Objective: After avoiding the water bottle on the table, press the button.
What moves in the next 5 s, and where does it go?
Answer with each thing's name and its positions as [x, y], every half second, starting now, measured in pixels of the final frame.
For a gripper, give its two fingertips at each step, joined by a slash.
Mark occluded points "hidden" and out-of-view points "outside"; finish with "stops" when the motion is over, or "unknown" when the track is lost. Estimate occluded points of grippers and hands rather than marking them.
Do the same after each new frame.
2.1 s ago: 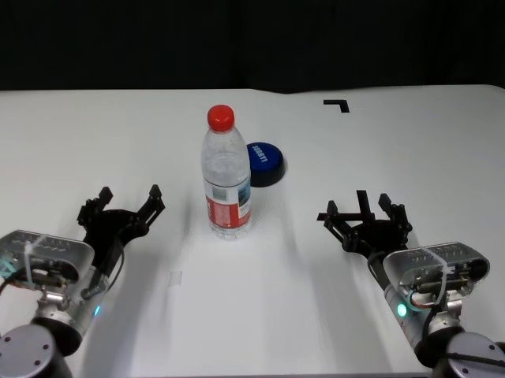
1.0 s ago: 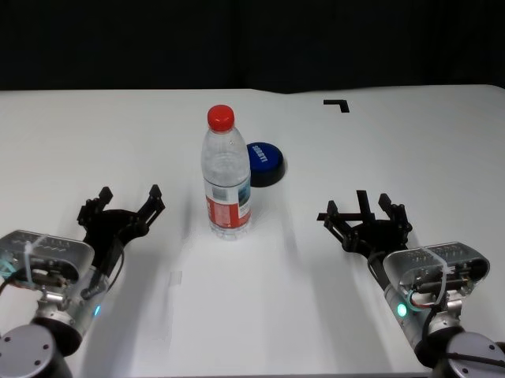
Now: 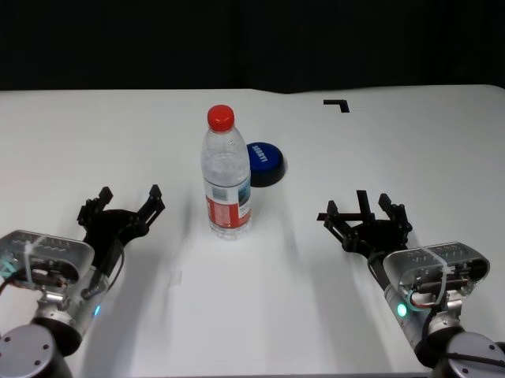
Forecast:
robot's left gripper: [90, 179]/[141, 185] [89, 178]/[141, 185] [87, 176]/[138, 183] [88, 170]/[141, 181] [94, 167]/[147, 182] [100, 170]/[153, 188] [107, 173]/[160, 192] [113, 177]/[166, 198] [119, 183]/[171, 204] [128, 181]/[179, 203] [135, 176]/[185, 198]

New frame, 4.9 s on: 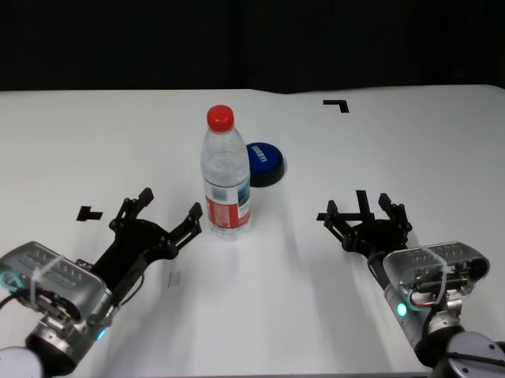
robot's left gripper: [133, 177]/[184, 199] [140, 174]/[189, 196] [146, 171]/[194, 193] [153, 167]/[200, 190] [159, 163]/[206, 186] [165, 159]/[211, 183] [167, 158]/[213, 182] [163, 158]/[209, 182] [151, 161]/[198, 184] [136, 163]/[186, 185] [117, 165]/[169, 185]

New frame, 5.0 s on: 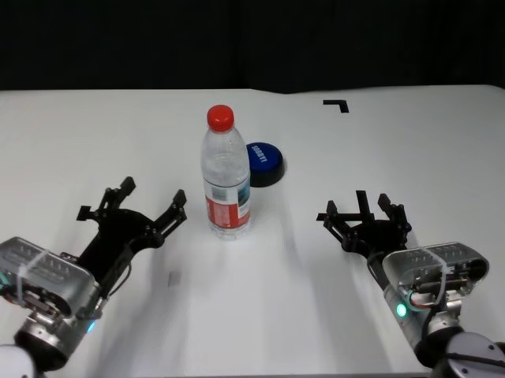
robot's left gripper: [117, 165]/[169, 185] [96, 169]/[151, 187] [83, 175]/[140, 191] [79, 179]/[137, 194] [80, 184]/[138, 198] [79, 183]/[136, 196] [77, 175]/[134, 189] [79, 165]/[134, 180] [80, 156]/[135, 171] [83, 149]/[137, 164] [88, 141]/[141, 158]

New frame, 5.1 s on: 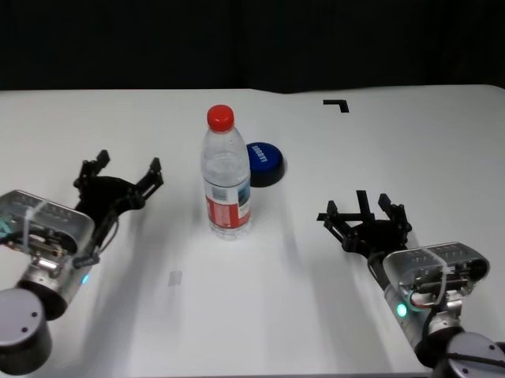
robot's left gripper: [89, 140]/[141, 156] [92, 135]/[144, 151] [96, 129]/[147, 146] [102, 124]/[151, 141] [105, 121]/[154, 138] [109, 119]/[158, 136] [112, 116]/[160, 133] [116, 113]/[163, 130] [121, 109]/[167, 126] [126, 106]/[172, 123] [133, 103]/[178, 121]

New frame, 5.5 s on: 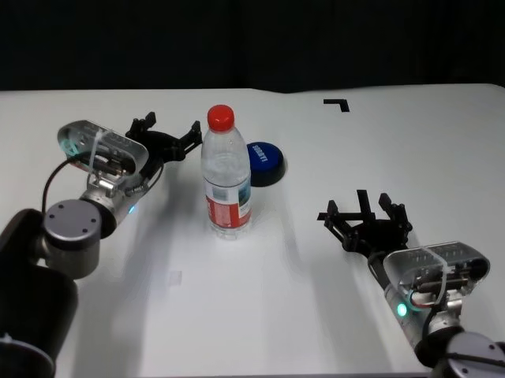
robot's left gripper: [140, 101]/[184, 118] [148, 98]/[192, 116] [156, 95]/[199, 113] [161, 95]/[204, 113] [162, 94]/[204, 112] [151, 94]/[195, 112] [137, 94]/[182, 112] [123, 96]/[170, 113] [110, 100]/[159, 116] [100, 103]/[150, 119] [92, 108]/[143, 124]

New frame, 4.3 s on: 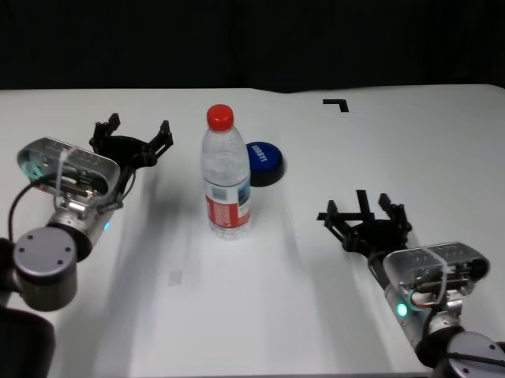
robot's left gripper: [103, 102]/[153, 118] [95, 106]/[146, 122] [86, 112]/[138, 127] [78, 119]/[132, 134] [74, 126]/[129, 140] [74, 132]/[130, 146] [74, 136]/[130, 149] [72, 139]/[128, 152] [70, 144]/[127, 158] [65, 150]/[122, 162] [60, 154]/[118, 166]

